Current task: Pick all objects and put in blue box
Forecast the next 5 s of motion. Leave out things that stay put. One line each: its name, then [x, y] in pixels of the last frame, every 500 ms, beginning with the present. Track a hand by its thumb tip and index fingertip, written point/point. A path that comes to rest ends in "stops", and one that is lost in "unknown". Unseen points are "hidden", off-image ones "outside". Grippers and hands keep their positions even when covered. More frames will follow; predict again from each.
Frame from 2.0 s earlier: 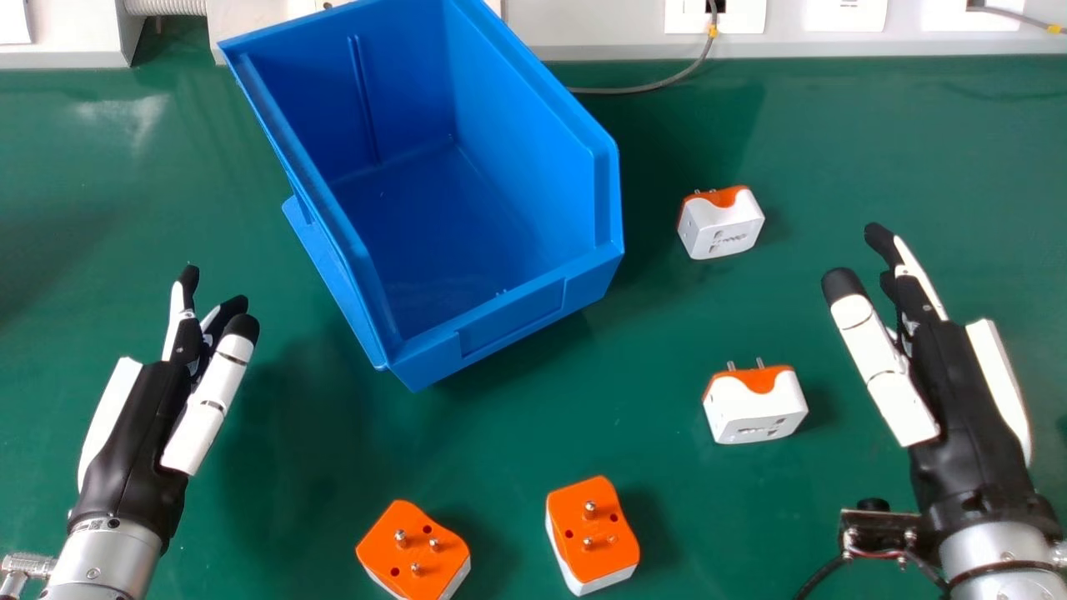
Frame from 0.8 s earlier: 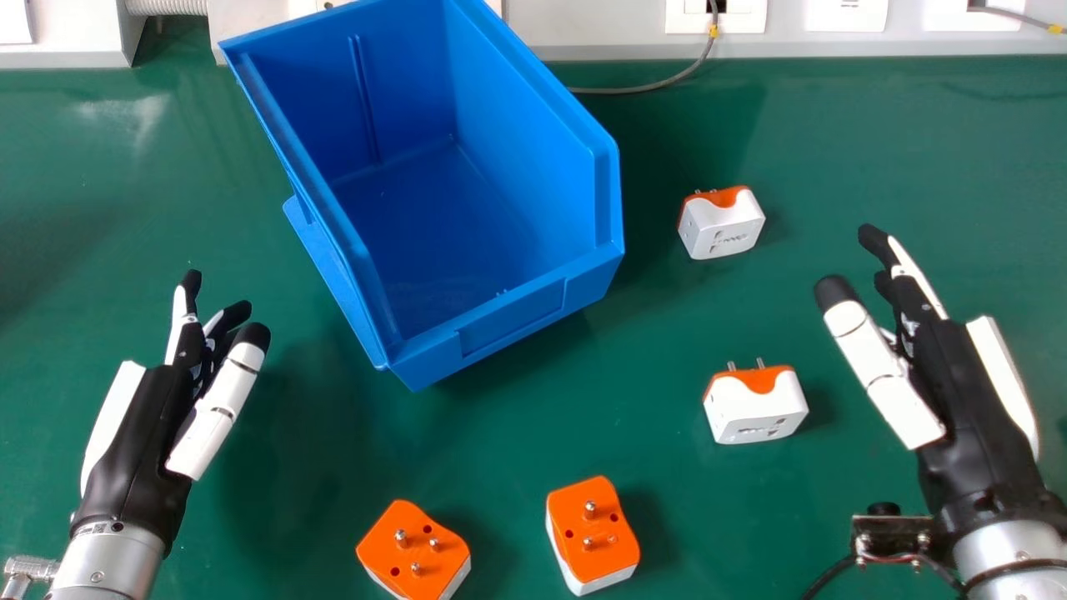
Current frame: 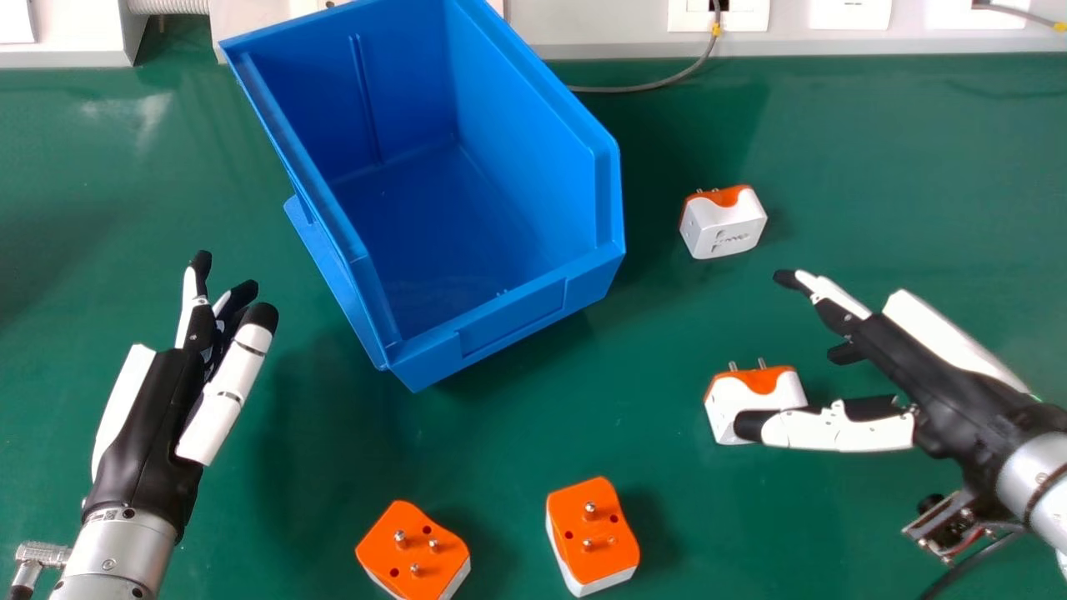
white and orange plug adapter: [755, 403] [758, 403] [759, 403] [753, 401] [751, 400] [757, 400] [763, 400] [769, 399] [776, 399] stops
white and orange plug adapter: [592, 535] [594, 535] [594, 534] [590, 531] [589, 529] [595, 527] [600, 525] [606, 527] [613, 529] stops
left robot hand: [263, 312]/[203, 257] [260, 303]/[203, 250] [257, 300]/[201, 248] [251, 300]/[198, 250] [246, 301]/[190, 255] [244, 302]/[187, 258] [239, 300]/[184, 258] [238, 299]/[185, 258] [238, 299]/[186, 257] stops
right robot hand: [742, 425]/[779, 277] [739, 467]/[750, 296] [748, 475]/[726, 306] [745, 473]/[705, 300] [742, 472]/[694, 305] [747, 473]/[681, 325] [754, 468]/[680, 341] [764, 461]/[694, 342] [774, 453]/[710, 339] [788, 445]/[733, 341] [804, 437]/[760, 346]

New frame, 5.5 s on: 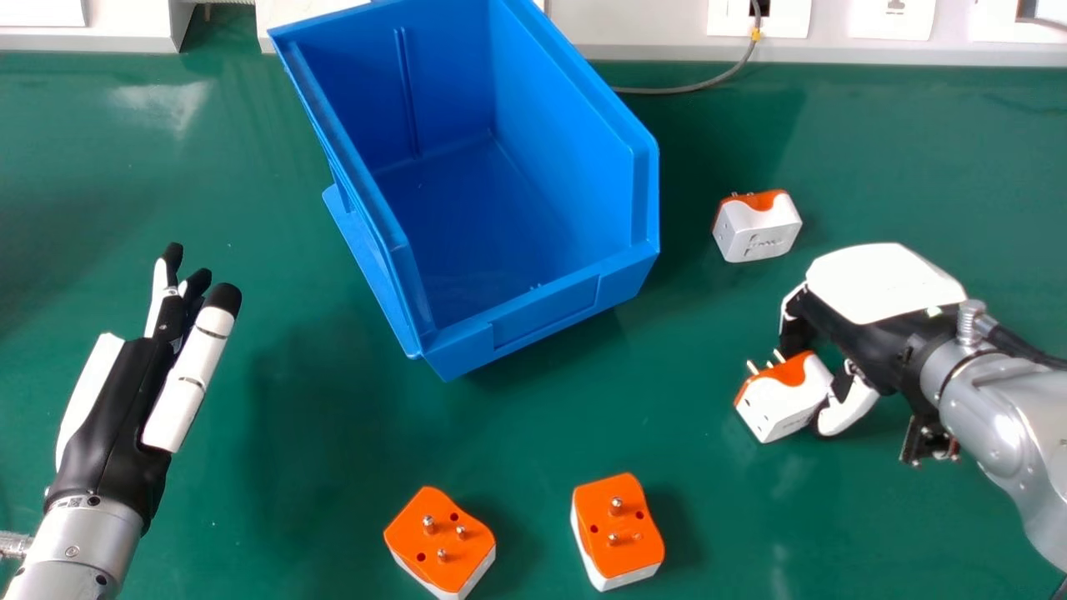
white and orange plug adapter: [784, 395] [779, 394] [777, 394] [774, 395] [769, 397] [769, 397] [769, 398] [774, 403] [778, 407] [781, 398] [769, 361]
left robot hand: [227, 292]/[175, 248] [217, 287]/[166, 245] [222, 287]/[163, 242] [223, 288]/[159, 241] [222, 287]/[155, 238] [222, 286]/[155, 238] [221, 285]/[155, 237] stops
right robot hand: [820, 428]/[787, 350] [821, 426]/[792, 346] [822, 425]/[794, 346] [816, 433]/[785, 342] [796, 460]/[749, 310] [788, 466]/[734, 297] [778, 487]/[719, 335] [775, 478]/[729, 349] [772, 468]/[740, 364] [773, 454]/[749, 353] [754, 418]/[741, 313]

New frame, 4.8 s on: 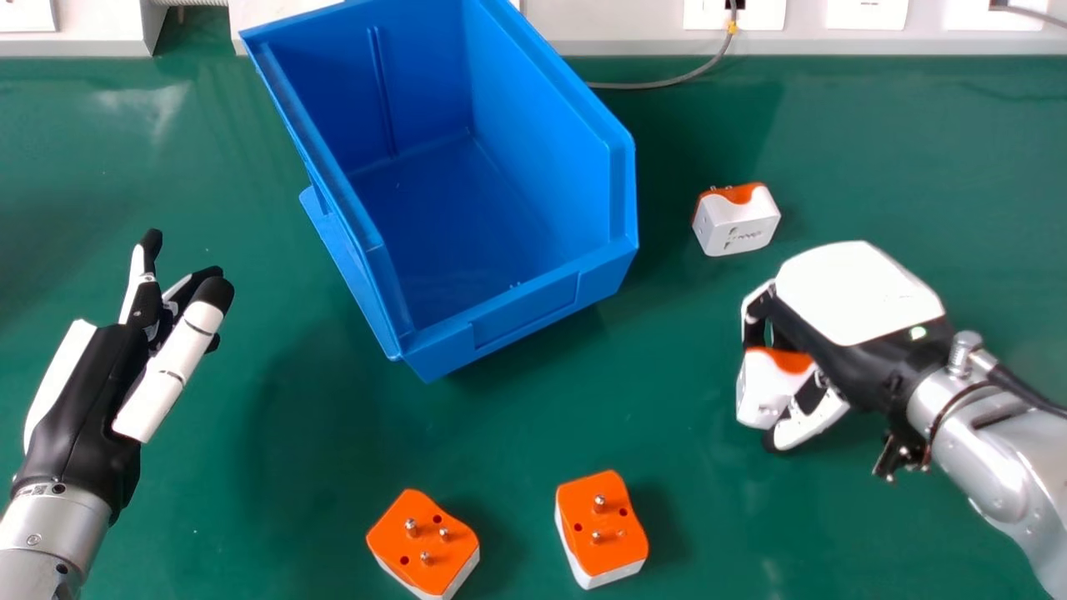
white and orange plug adapter: [784, 390] [727, 317] [610, 228] [499, 110] [478, 116] [475, 154] [459, 185] [455, 194] [441, 224] [436, 235] [433, 238]
left robot hand: [218, 285]/[153, 235] [223, 275]/[157, 225] [235, 263]/[167, 213] [249, 262]/[183, 212] [256, 269]/[188, 216] [261, 276]/[190, 220] [271, 276]/[198, 220] [279, 276]/[204, 218] stops
right robot hand: [774, 445]/[754, 343] [704, 378]/[700, 267] [582, 302]/[575, 170] [471, 184]/[467, 52] [458, 181]/[453, 62] [463, 211]/[455, 104] [450, 241]/[433, 137] [451, 248]/[426, 148] [427, 234]/[410, 106] [399, 189]/[421, 18] [515, 323]/[544, 117]

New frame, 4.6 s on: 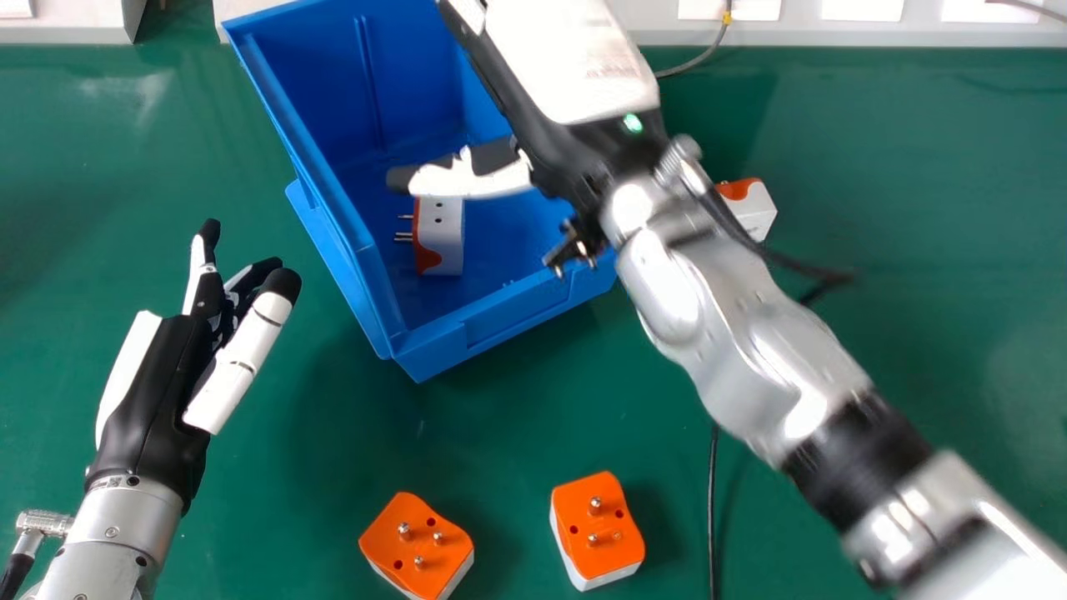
white and orange plug adapter: [597, 530] [593, 529] [596, 531] [597, 532] [589, 504] [579, 470] [575, 468] [574, 468] [579, 465] [584, 462] [611, 489]
left robot hand: [287, 277]/[212, 225] [287, 273]/[212, 218] [288, 270]/[213, 218] [290, 271]/[216, 221] [288, 269]/[214, 219] [285, 265]/[210, 215] [285, 258]/[212, 207] [290, 255]/[215, 203] stops
right robot hand: [394, 178]/[425, 0] [545, 359]/[574, 146] [595, 506]/[606, 299] [602, 583]/[587, 395] [594, 565]/[569, 388] [584, 528]/[552, 358] [584, 527]/[549, 370] [585, 530]/[535, 418] [588, 528]/[537, 421] [591, 527]/[540, 424] [623, 557]/[565, 451]

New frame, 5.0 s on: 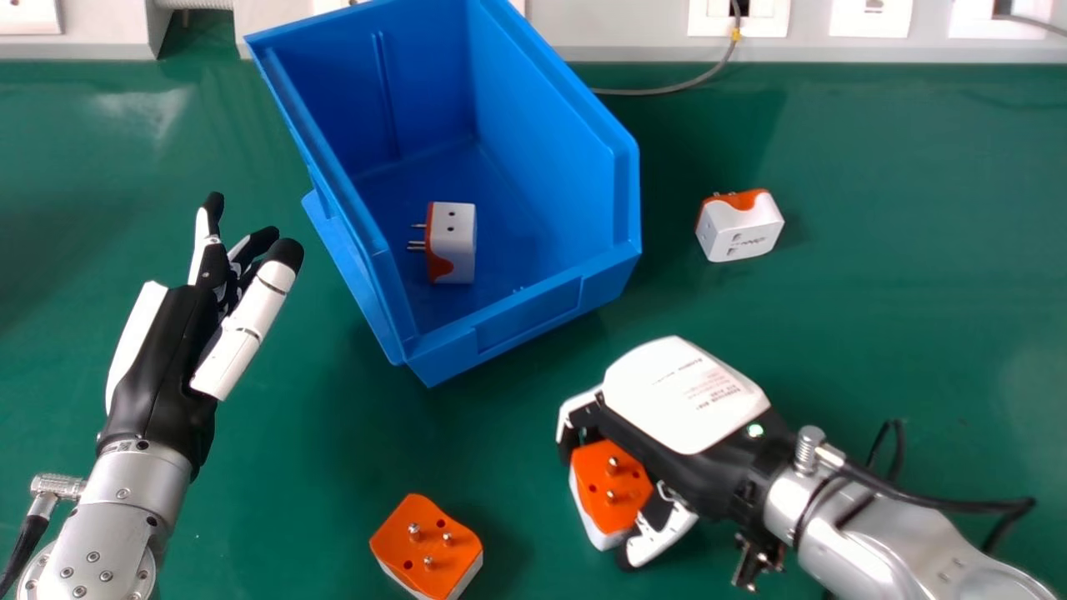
white and orange plug adapter: [448, 242] [442, 240] [438, 239] [437, 236] [435, 233] [435, 233] [435, 233] [435, 233] [435, 233] [444, 255] [449, 263]
white and orange plug adapter: [614, 492] [595, 429] [521, 277] [459, 163] [436, 157] [447, 190] [443, 196] [440, 195] [443, 205] [445, 191] [450, 185]
left robot hand: [288, 247]/[217, 197] [290, 244]/[216, 194] [291, 243]/[217, 193] [287, 248]/[214, 198] [286, 256]/[209, 206] [294, 253]/[214, 198] [299, 252]/[219, 200] [301, 250]/[221, 200] [306, 250]/[226, 200] [312, 246]/[232, 198] [315, 247]/[236, 199]
right robot hand: [625, 560]/[567, 453] [608, 505]/[547, 382] [534, 355]/[472, 224] [470, 235]/[414, 116] [448, 222]/[398, 112] [465, 245]/[409, 144] [460, 252]/[400, 148] [452, 251]/[399, 141] [415, 257]/[387, 112] [405, 257]/[380, 82] [415, 201]/[404, 24]

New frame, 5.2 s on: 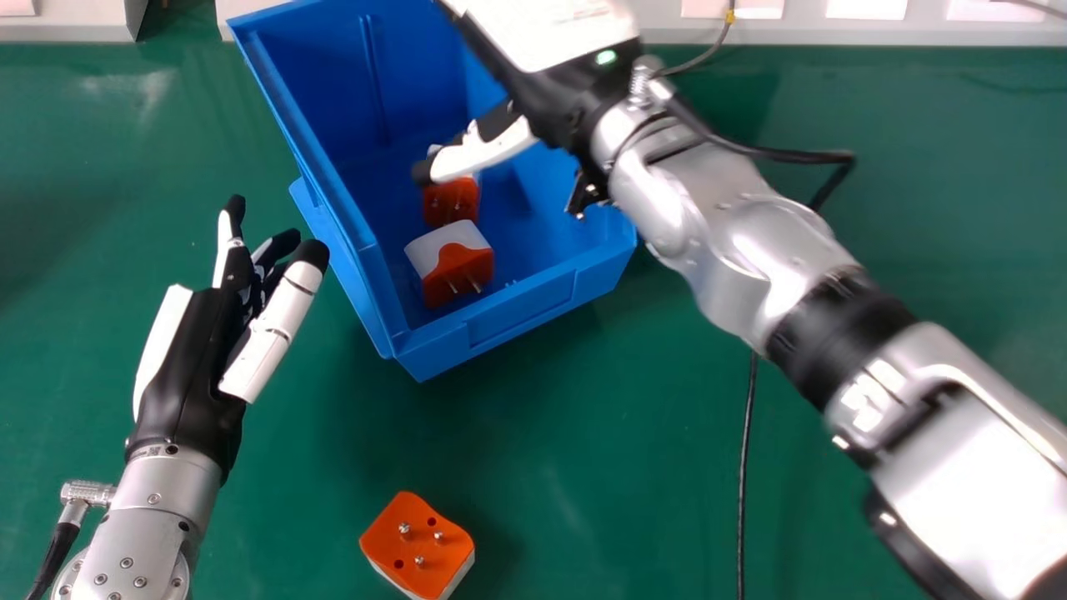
left robot hand: [315, 248]/[237, 200] [310, 261]/[233, 218] [296, 244]/[219, 198] [293, 247]/[216, 202] [293, 243]/[215, 198] [291, 247]/[213, 200] [279, 266]/[201, 217] [261, 289]/[181, 234] [241, 332]/[157, 271] [210, 369]/[125, 303] [183, 380]/[90, 308]
right robot hand: [420, 173]/[417, 0] [546, 184]/[561, 0] [721, 203]/[778, 8] [759, 263]/[802, 49] [743, 277]/[763, 89] [735, 280]/[740, 107] [741, 287]/[733, 128] [726, 296]/[711, 147] [706, 301]/[692, 164] [695, 307]/[679, 174] [685, 310]/[673, 177]

